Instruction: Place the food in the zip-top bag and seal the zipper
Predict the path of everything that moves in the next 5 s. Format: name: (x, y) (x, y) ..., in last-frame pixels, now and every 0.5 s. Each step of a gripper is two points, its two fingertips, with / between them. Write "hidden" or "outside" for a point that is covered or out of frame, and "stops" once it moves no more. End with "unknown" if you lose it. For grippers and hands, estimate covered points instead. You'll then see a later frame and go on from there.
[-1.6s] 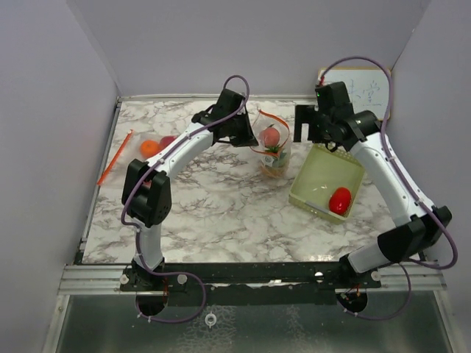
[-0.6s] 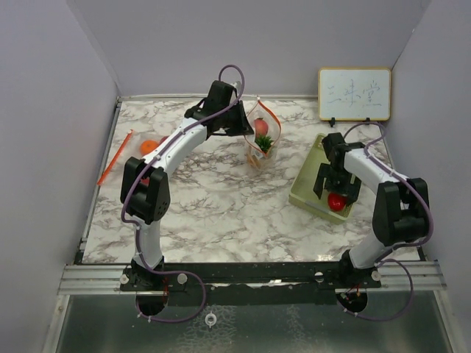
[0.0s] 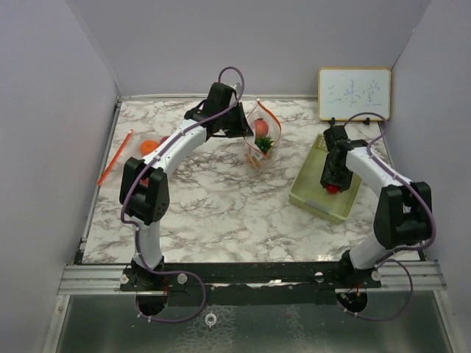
clear zip-top bag with orange zipper: (263, 135) (263, 135) (263, 135) (263, 136) (263, 137) (264, 140) (264, 142) (269, 123) (257, 133) (243, 157) (246, 161)
red-orange mango: (333, 186) (289, 136) (263, 111) (262, 124) (263, 132) (265, 134) (266, 137) (267, 117) (252, 129) (238, 157) (242, 163)
pink peach: (261, 128) (261, 128) (260, 129) (260, 131) (260, 133) (259, 135) (258, 137) (254, 111) (231, 123) (211, 156) (215, 164)
toy pineapple with green leaves: (259, 152) (259, 152) (259, 153) (258, 154) (257, 155) (256, 155) (255, 156) (266, 131) (251, 144) (230, 176) (235, 181)
robot's left gripper: (253, 134)/(253, 134) (253, 134)/(253, 134) (253, 132)/(253, 132) (254, 132)/(254, 132) (255, 126)/(255, 126) (259, 130)/(259, 130) (261, 129)/(261, 129) (224, 121)/(246, 126) (211, 86)/(233, 108) (236, 108)/(245, 135) (242, 111)/(249, 137)
robot's right gripper: (329, 187)/(340, 189) (296, 124)/(306, 125) (259, 134)/(267, 135) (257, 132)/(278, 132) (263, 105)/(288, 104) (259, 105)/(276, 107) (268, 109)/(270, 109) (263, 87)/(265, 87) (247, 104)/(247, 103) (251, 119)/(252, 118) (248, 125)/(248, 124)

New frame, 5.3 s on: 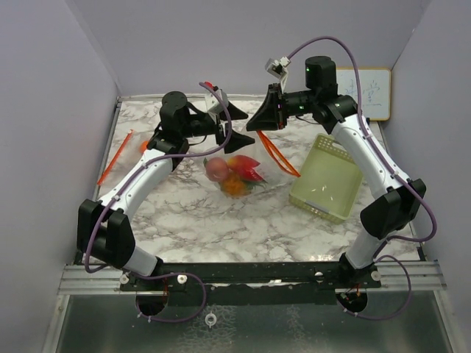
clear zip-top bag with orange zipper: (247, 164) (247, 156) (245, 145) (247, 151) (240, 144) (241, 149) (251, 152) (246, 156) (243, 155) (233, 148) (225, 146)
red-orange mango: (245, 167) (246, 158) (244, 146) (247, 152) (238, 143) (241, 150) (246, 151) (240, 159) (238, 157) (230, 151) (224, 148)
pink peach: (217, 169) (218, 163) (216, 154) (219, 162) (212, 153) (214, 158) (227, 146) (216, 157) (213, 157) (206, 152) (200, 154)
toy pineapple with green leaves: (238, 184) (240, 175) (238, 161) (241, 171) (233, 160) (236, 168) (246, 163) (236, 171) (233, 171) (225, 164) (220, 163)
robot's left gripper: (250, 116)/(255, 140) (254, 126)/(254, 126) (250, 123)/(250, 124) (249, 123)/(249, 123) (244, 119)/(244, 119) (242, 119)/(245, 124) (244, 115)/(248, 128) (250, 126)/(250, 128) (247, 122)/(247, 123) (234, 112)/(234, 112) (228, 108)/(228, 108)
robot's right gripper: (247, 127)/(247, 126) (246, 121)/(246, 118) (248, 118)/(250, 108) (247, 117)/(247, 115) (248, 119)/(248, 118) (248, 116)/(248, 114) (248, 124)/(247, 123) (248, 125)/(248, 124) (248, 123)/(248, 121) (257, 146)/(258, 145) (274, 160)/(276, 160)

